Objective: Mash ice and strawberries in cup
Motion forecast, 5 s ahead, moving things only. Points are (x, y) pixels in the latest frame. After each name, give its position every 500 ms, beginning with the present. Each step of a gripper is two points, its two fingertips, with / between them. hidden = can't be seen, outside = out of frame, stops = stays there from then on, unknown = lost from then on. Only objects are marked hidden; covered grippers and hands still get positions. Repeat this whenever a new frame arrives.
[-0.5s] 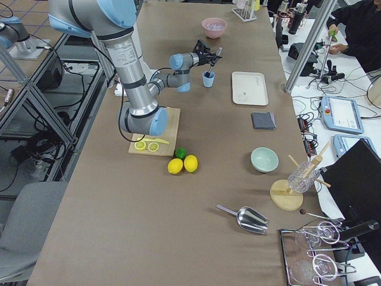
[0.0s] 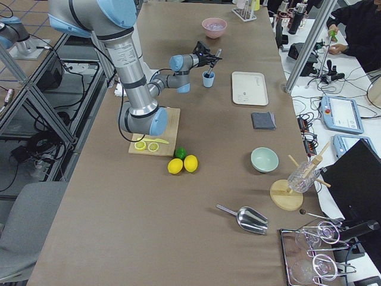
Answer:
steel muddler with black tip: (213, 64) (214, 64) (214, 64) (214, 64) (218, 57) (223, 51) (229, 60) (238, 80) (236, 103) (227, 127) (222, 142)
robot's left gripper: outside/(209, 3) outside/(209, 3) outside/(209, 3) outside/(209, 3) outside/(209, 3) outside/(209, 2) outside outside stops
robot's right gripper: (217, 57)/(219, 59) (217, 51)/(220, 54) (218, 52)/(221, 55) (218, 57)/(221, 59) (218, 57)/(220, 59) (224, 46)/(226, 49) (236, 46)/(239, 49) (248, 77)/(250, 81) (245, 117)/(246, 121) (234, 135)/(235, 139) (229, 143)/(229, 148)

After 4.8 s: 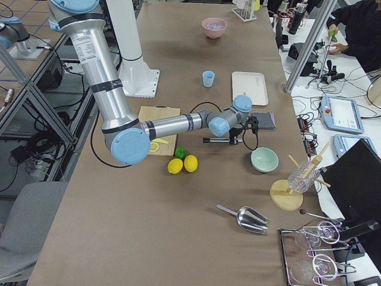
steel muddler with black tip: (223, 141) (221, 144) (220, 148) (219, 151) (219, 151) (219, 151) (219, 151) (219, 151) hidden hidden hidden
robot's right gripper: (231, 139)/(232, 144) (228, 146)/(228, 150) (229, 147)/(230, 157) (237, 141)/(238, 157) (234, 156)/(236, 175) (228, 169)/(230, 189) (221, 170)/(224, 192) (216, 179)/(218, 201) (210, 183)/(212, 205) (211, 180)/(213, 202) (210, 178)/(212, 199)

